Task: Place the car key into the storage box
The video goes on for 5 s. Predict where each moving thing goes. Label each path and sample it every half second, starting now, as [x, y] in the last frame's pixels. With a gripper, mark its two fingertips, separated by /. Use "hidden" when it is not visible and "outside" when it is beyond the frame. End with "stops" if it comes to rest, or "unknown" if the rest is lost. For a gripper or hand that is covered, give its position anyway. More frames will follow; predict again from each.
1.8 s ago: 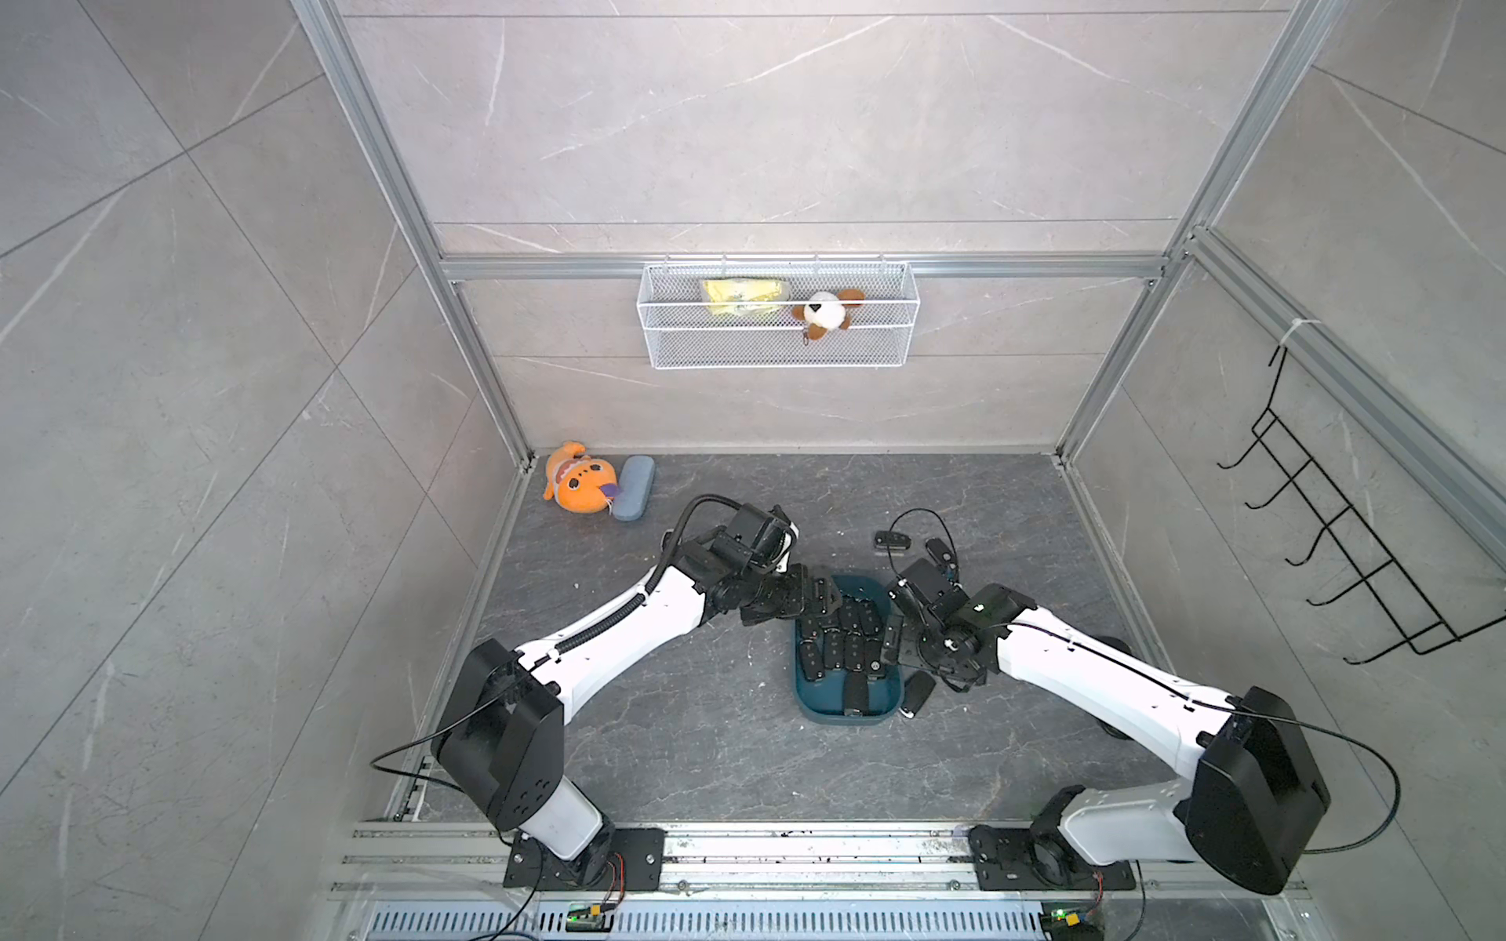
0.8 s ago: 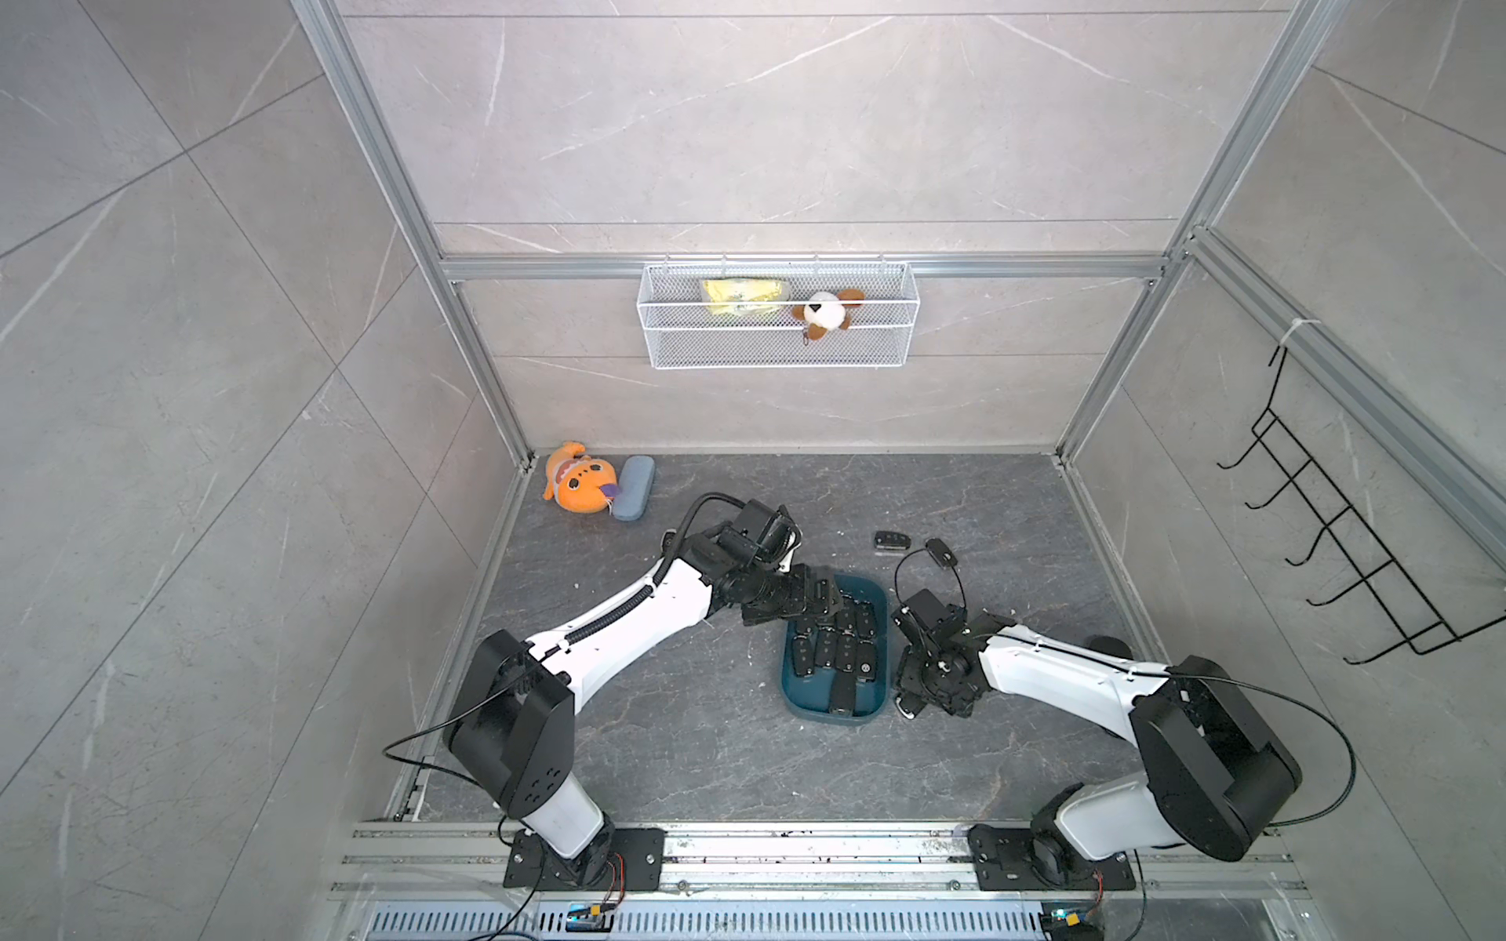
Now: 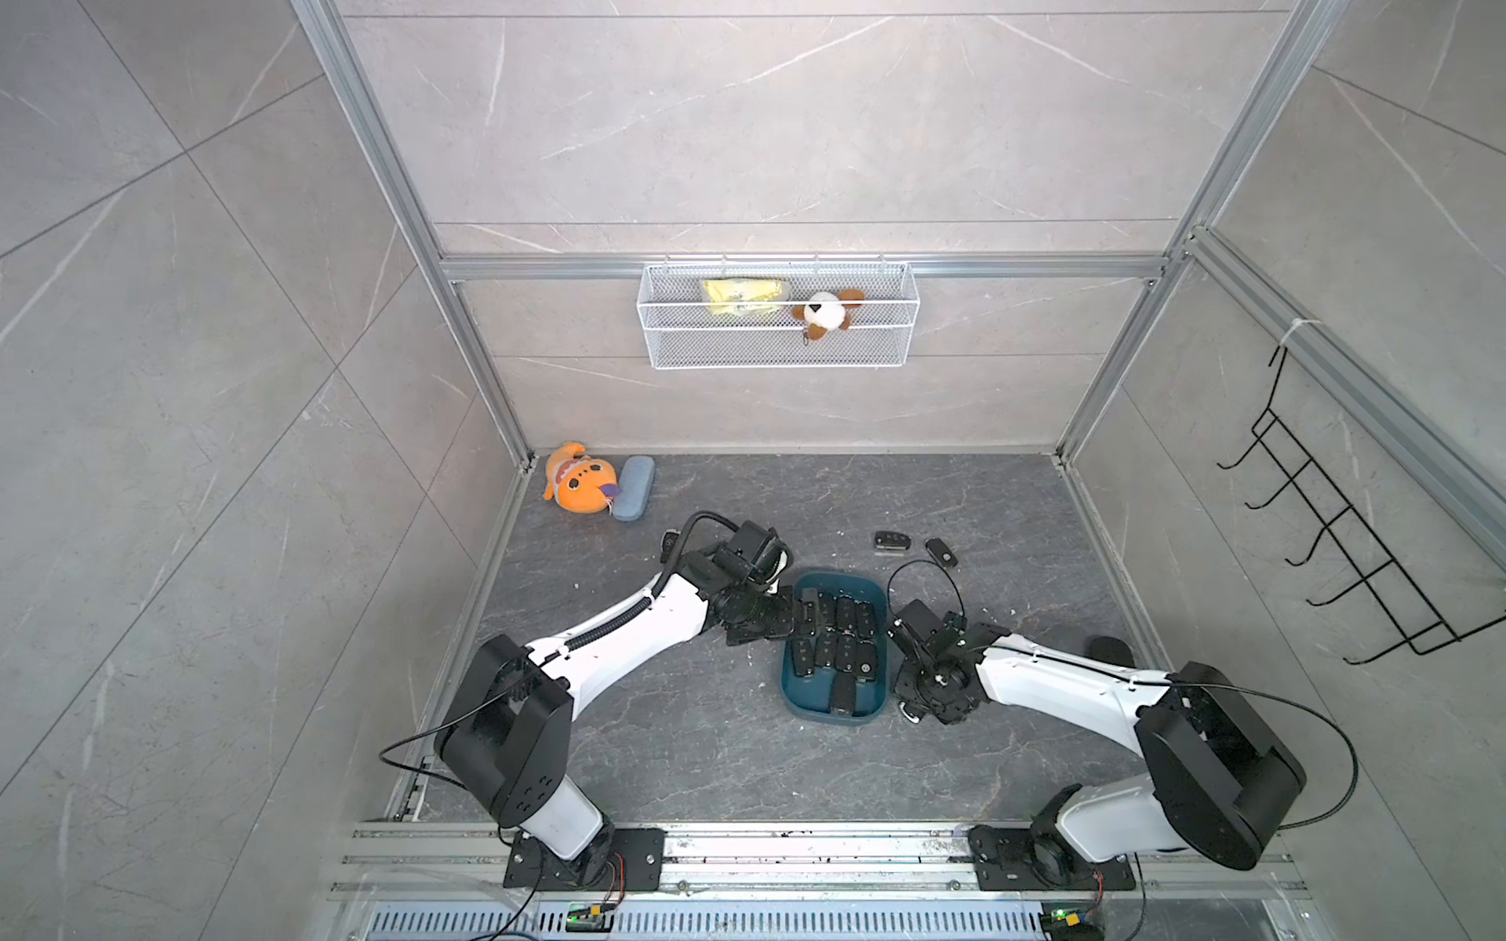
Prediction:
black car key: [913, 703] [925, 710] [932, 685] [906, 673] [852, 692] [838, 701] stops
robot's left gripper: [767, 633]/[822, 627] [774, 639]/[828, 632] [790, 656]/[845, 651] [781, 640]/[837, 634] [724, 621]/[779, 605] [720, 627]/[775, 611] [719, 628]/[774, 612] [719, 628]/[774, 612] [707, 612]/[763, 594] [711, 575]/[765, 560] [740, 560]/[791, 543]
robot's right gripper: [905, 692]/[933, 706] [917, 699]/[941, 708] [921, 668]/[946, 675] [893, 656]/[918, 661] [836, 677]/[861, 678] [822, 697]/[845, 698] [814, 698]/[848, 700] [818, 683]/[855, 684] [814, 628]/[874, 629] [867, 580]/[926, 590] [879, 556]/[930, 575]

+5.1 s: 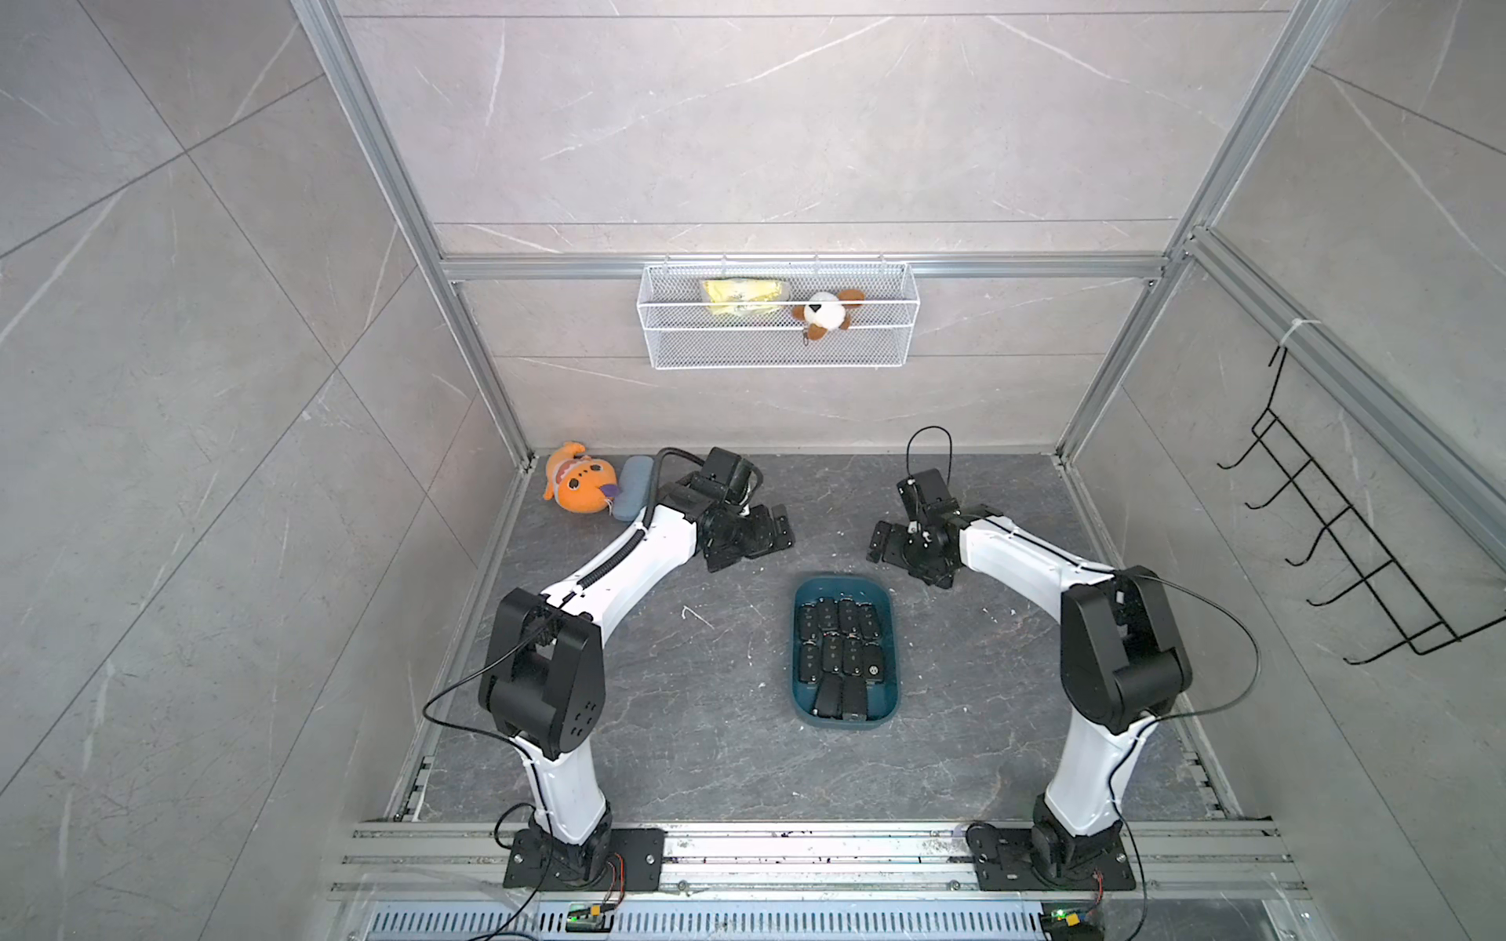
black and silver car key: [892, 541] hidden [892, 541] [891, 543] [889, 546] [882, 560] [852, 621] [833, 652] stops
robot's left gripper: [742, 557]/[794, 540] [747, 555]/[798, 538] [746, 555]/[796, 538] [738, 560]/[788, 543] [741, 564]/[792, 547] [746, 579]/[796, 562] [741, 600]/[793, 582] [736, 602]/[788, 584] [731, 601]/[784, 583] [733, 599]/[785, 581] [760, 582]/[811, 566]
robot's right gripper: [872, 553]/[922, 572] [852, 537]/[897, 559] [856, 527]/[893, 543] [870, 533]/[888, 539] [877, 541]/[893, 547] [866, 553]/[884, 558] [838, 626]/[857, 628] [817, 654]/[836, 656] [809, 647]/[830, 649] [802, 636]/[842, 639] [851, 574]/[908, 587]

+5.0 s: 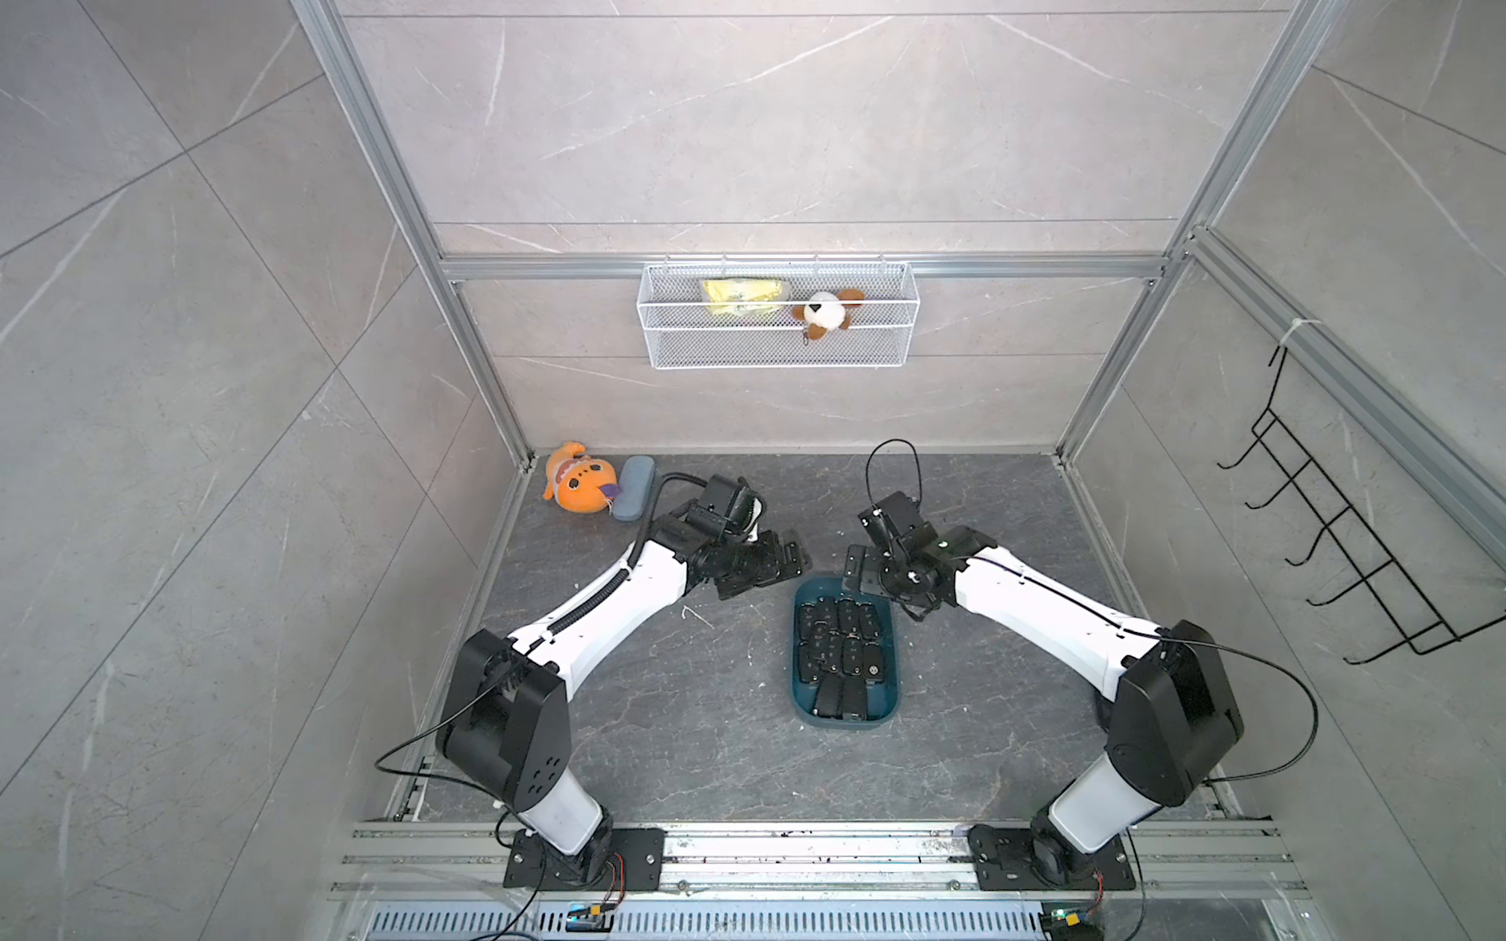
black car key: hidden hidden [941, 553] [941, 553] [940, 557] [936, 565] [898, 582] [868, 614] stops
robot's left gripper: [760, 582]/[811, 566] [791, 558]/[843, 546] [796, 543]/[848, 534] [790, 547]/[842, 538] [789, 547]/[840, 538] [784, 553]/[836, 544] [767, 570]/[819, 560] [750, 576]/[803, 565] [746, 577]/[800, 566] [740, 576]/[794, 564] [692, 559]/[746, 544]
robot's right gripper: [851, 574]/[908, 587] [910, 554]/[961, 570] [927, 543]/[962, 556] [927, 545]/[956, 555] [933, 545]/[949, 550] [934, 549]/[951, 555] [886, 568]/[904, 572] [852, 619]/[871, 621] [854, 630]/[872, 632] [844, 627]/[876, 630] [813, 583]/[866, 589]

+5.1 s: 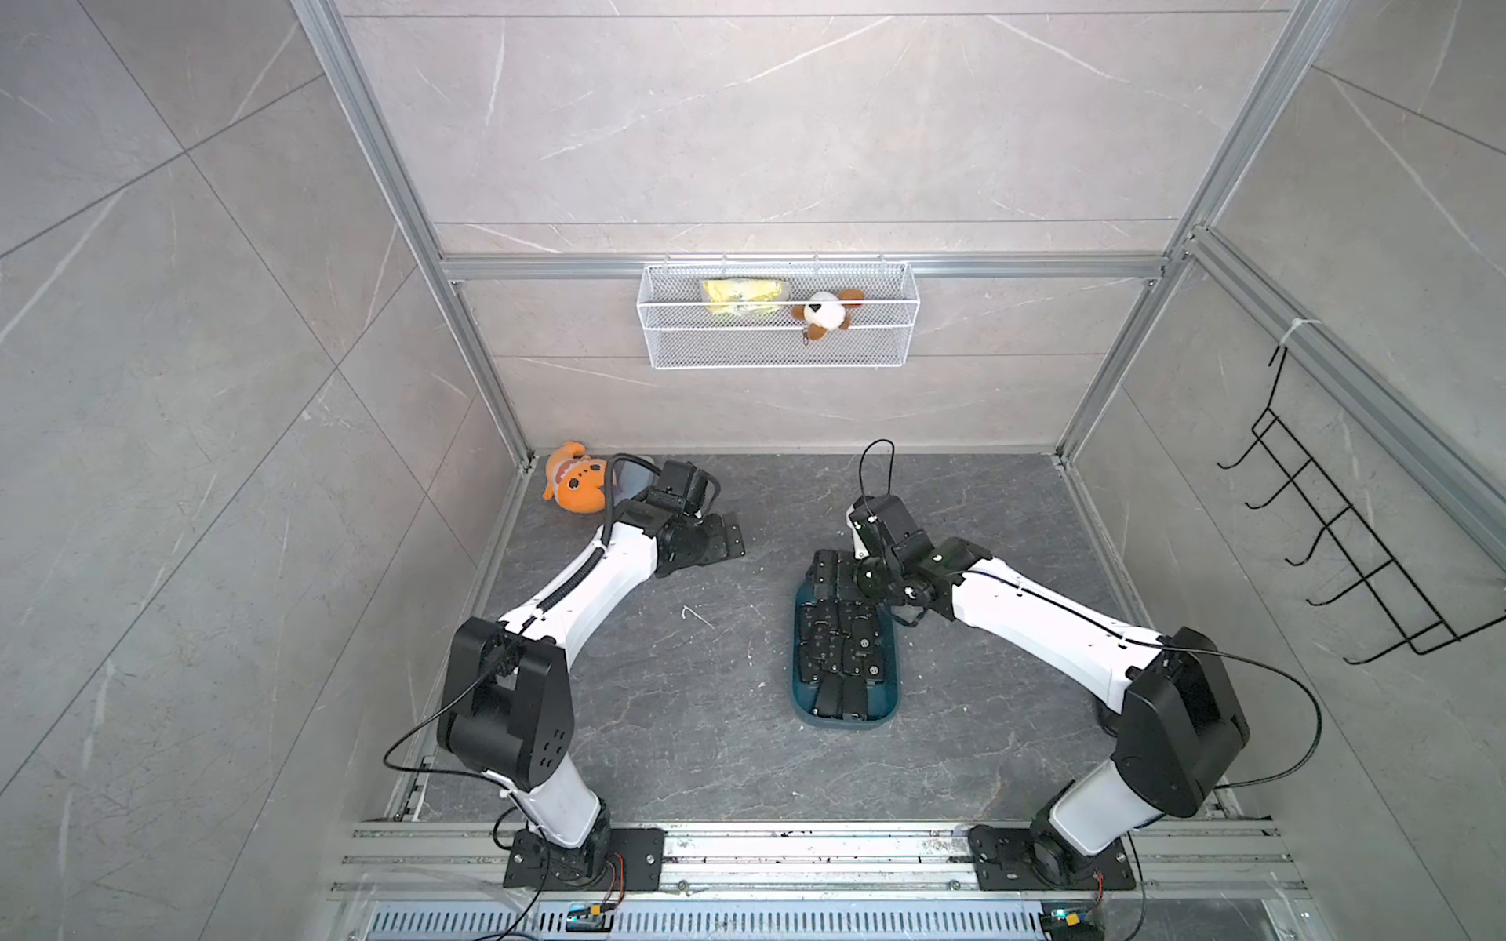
black car key: hidden hidden [668, 546] [678, 536] [690, 526] [699, 522] [702, 525] [716, 532] [725, 538] stops
robot's left gripper: [682, 558]/[736, 543] [654, 550]/[698, 541] [657, 558]/[700, 550] [689, 537]/[729, 531] [701, 522]/[740, 517] [697, 509]/[737, 508] [694, 514]/[733, 513] [712, 542]/[753, 542] [708, 537]/[747, 537] [716, 542]/[741, 541] [721, 545]/[740, 544]

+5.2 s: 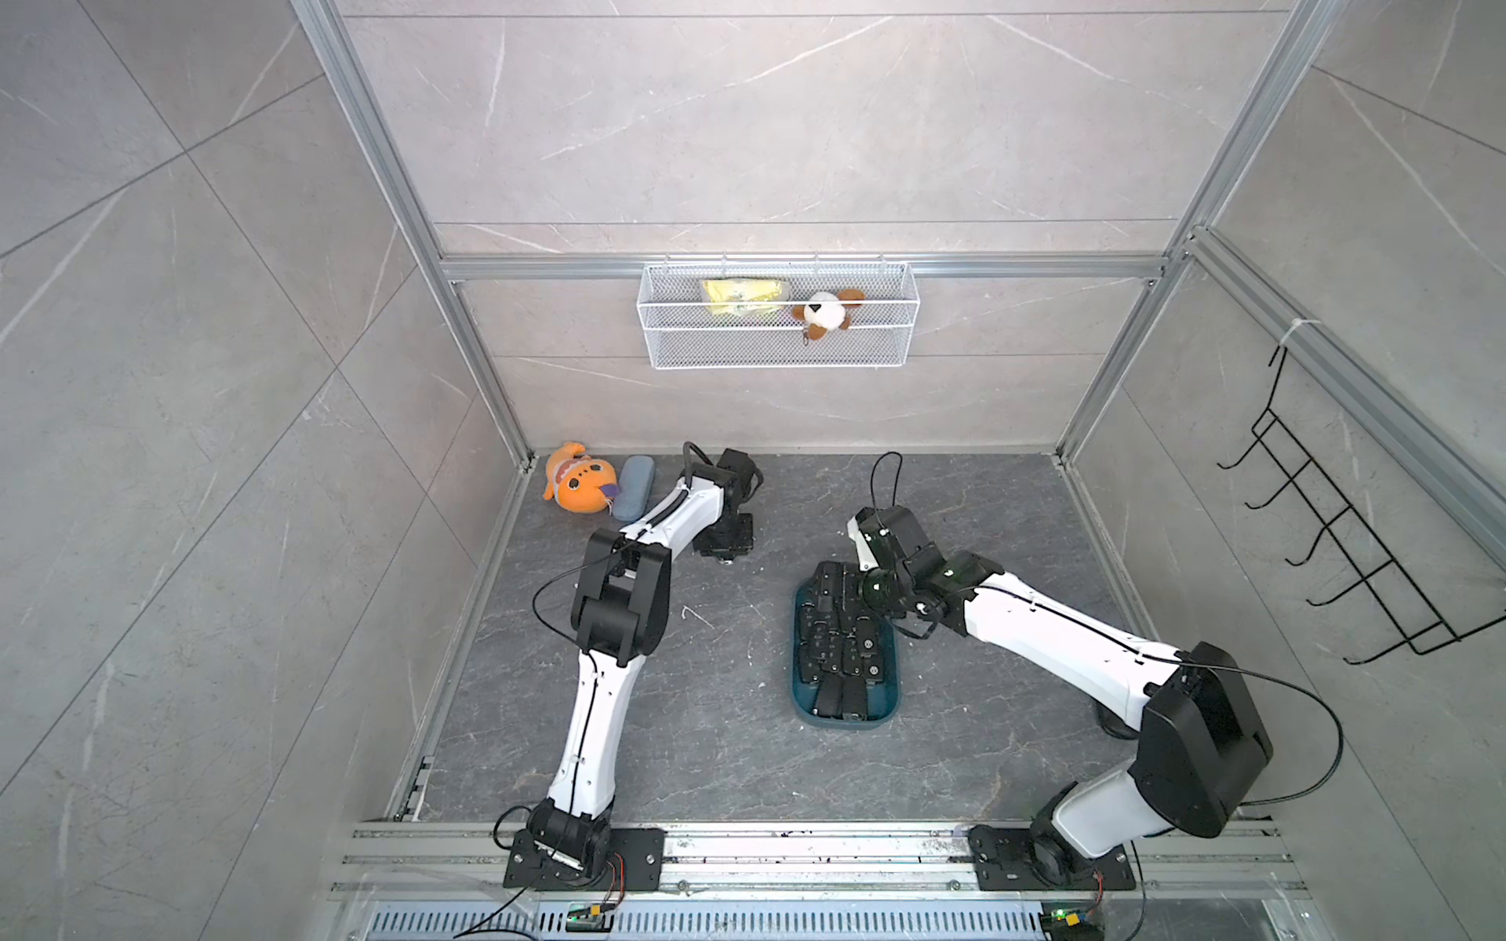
black car key: [727, 550] [759, 573] [779, 586] hidden [847, 670] stops
robot's left gripper: [719, 554]/[739, 553] [736, 556]/[757, 554] [781, 606]/[804, 604] [822, 649]/[847, 648] [830, 668]/[854, 668] [832, 672]/[859, 673] [827, 659]/[863, 661] [749, 583]/[811, 577] [613, 579]/[675, 567] [545, 613]/[603, 595] [553, 602]/[609, 587]
robot's right gripper: [806, 591]/[857, 597] [817, 606]/[867, 611] [847, 633]/[897, 635] [883, 662]/[935, 665] [901, 677]/[955, 684] [901, 679]/[955, 685] [902, 669]/[959, 676] [906, 611]/[966, 619] [904, 562]/[968, 564] [962, 562]/[1024, 569] [953, 553]/[1015, 556]

